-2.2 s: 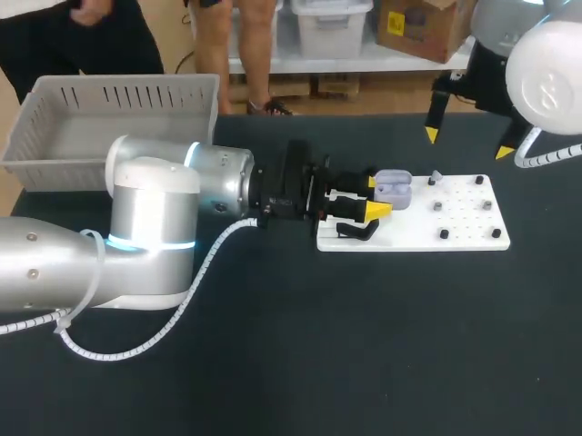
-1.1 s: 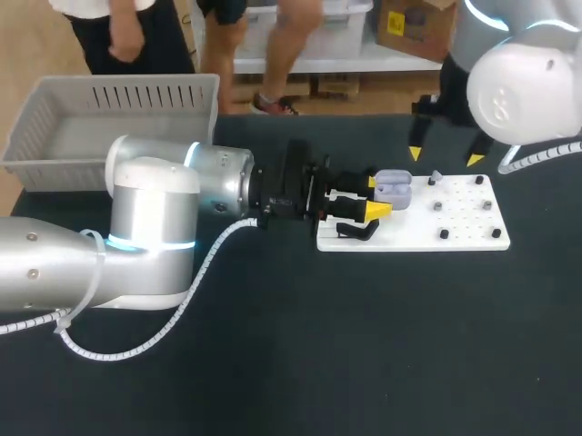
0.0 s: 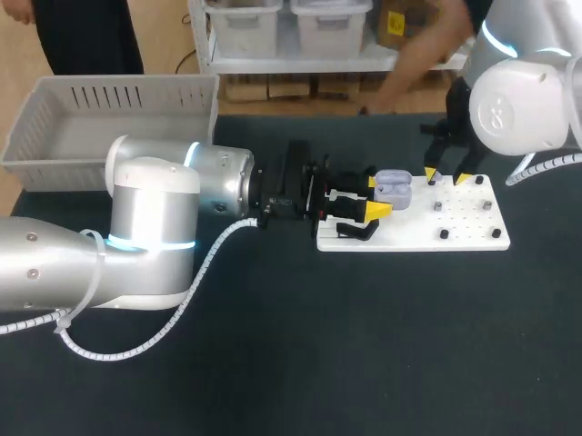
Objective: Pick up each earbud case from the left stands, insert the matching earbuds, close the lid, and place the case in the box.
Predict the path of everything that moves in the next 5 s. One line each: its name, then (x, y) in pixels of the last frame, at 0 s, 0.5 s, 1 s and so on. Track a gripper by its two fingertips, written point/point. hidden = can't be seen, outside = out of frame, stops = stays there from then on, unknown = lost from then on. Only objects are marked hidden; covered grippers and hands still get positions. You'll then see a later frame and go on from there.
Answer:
lavender earbud: (436, 176) (436, 176) (436, 176) (436, 176) (436, 177) (435, 163) (441, 140) (440, 128) (435, 124) (429, 120) (415, 137)
robot's right gripper: (431, 179)/(454, 182) (429, 177)/(450, 180) (426, 179)/(444, 182) (426, 181)/(444, 183) (431, 181)/(440, 182) (431, 167)/(440, 167) (442, 142)/(453, 141) (434, 136)/(444, 133) (427, 133)/(437, 130) (423, 129)/(433, 125) (413, 143)/(423, 139)

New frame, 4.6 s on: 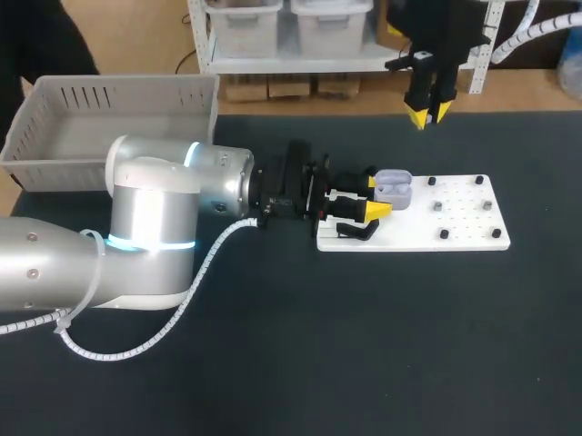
lavender earbud: (428, 119) (412, 141) (399, 161) (395, 171) (392, 181) (391, 185) (391, 185) (391, 185) (391, 181) (391, 178) (388, 183)
robot's right gripper: (422, 125)/(432, 122) (410, 150)/(420, 145) (390, 169)/(400, 165) (385, 183)/(395, 179) (385, 188)/(395, 184) (385, 189)/(395, 185) (386, 189)/(395, 185) (385, 188)/(394, 185) stops

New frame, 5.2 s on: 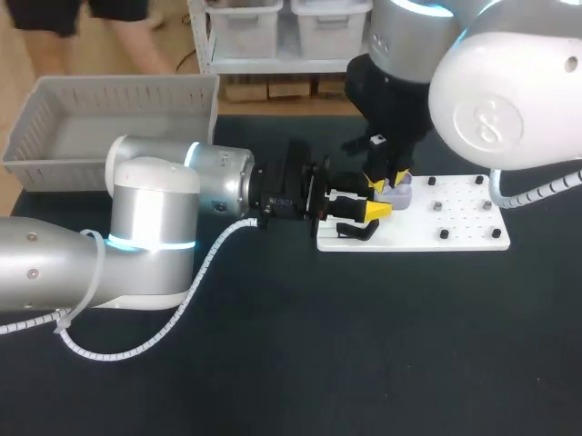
robot's right gripper: (380, 188)/(389, 184) (382, 189)/(391, 185) (383, 188)/(392, 184) (383, 187)/(393, 183) (383, 188)/(392, 184) (382, 189)/(391, 186) (381, 192)/(391, 188) (371, 196)/(394, 186) (360, 194)/(414, 171) (398, 186)/(459, 168) (414, 193)/(475, 180)

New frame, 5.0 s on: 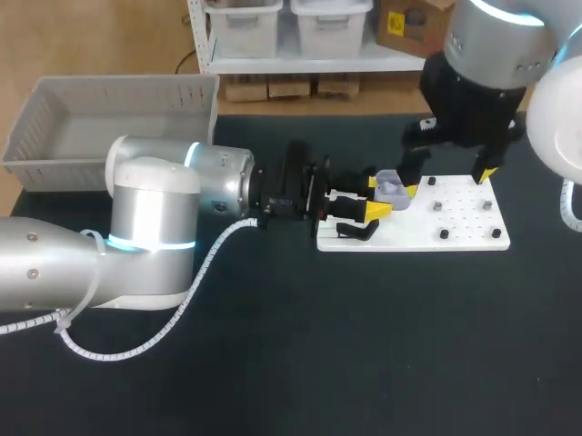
lavender earbud case: (393, 190) (393, 190) (393, 190) (393, 190) (393, 190) (393, 190) (393, 191) (393, 194) (368, 172) (298, 127) (218, 77)
robot's left gripper: (392, 194)/(391, 207) (392, 194)/(391, 207) (392, 194)/(391, 207) (392, 194)/(391, 207) (392, 194)/(391, 207) (392, 194)/(391, 207) (392, 194)/(391, 207) (392, 195)/(391, 207) (374, 178)/(373, 190) (299, 119)/(301, 132) (196, 66)/(203, 78)
robot's right gripper: (414, 193)/(475, 180) (408, 196)/(468, 183) (400, 195)/(459, 182) (395, 181)/(454, 167) (402, 147)/(465, 143) (406, 151)/(467, 148) (401, 174)/(460, 171) (404, 179)/(466, 175) (421, 156)/(487, 145) (439, 165)/(506, 155) (439, 166)/(506, 156)

